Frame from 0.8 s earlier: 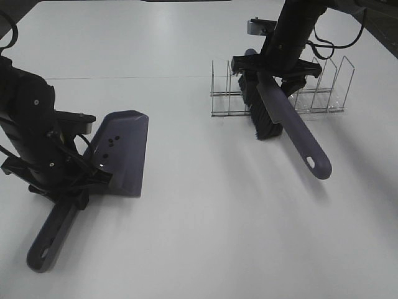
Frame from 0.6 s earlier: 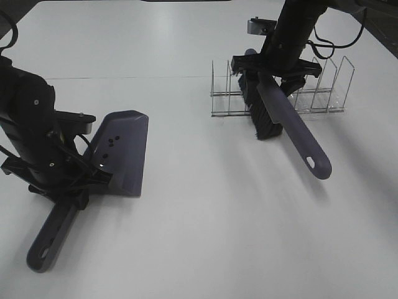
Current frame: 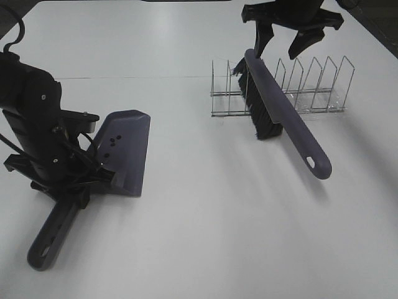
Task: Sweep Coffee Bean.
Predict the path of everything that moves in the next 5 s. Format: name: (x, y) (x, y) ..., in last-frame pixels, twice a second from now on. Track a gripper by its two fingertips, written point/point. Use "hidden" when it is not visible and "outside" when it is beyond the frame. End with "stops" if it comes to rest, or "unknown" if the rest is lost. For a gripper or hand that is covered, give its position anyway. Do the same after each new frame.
dark purple dustpan: (103, 173) (116, 156) stops
left gripper: (58, 202)/(83, 208) (74, 182)/(99, 187) (67, 185)/(109, 191) (17, 144)/(59, 149) (0, 116)/(12, 118) outside outside outside outside outside outside
right gripper: (257, 58)/(292, 59) (267, 22)/(305, 24) (272, 3)/(312, 7) (293, 9)/(336, 10) (310, 17)/(355, 16) outside outside outside outside outside outside

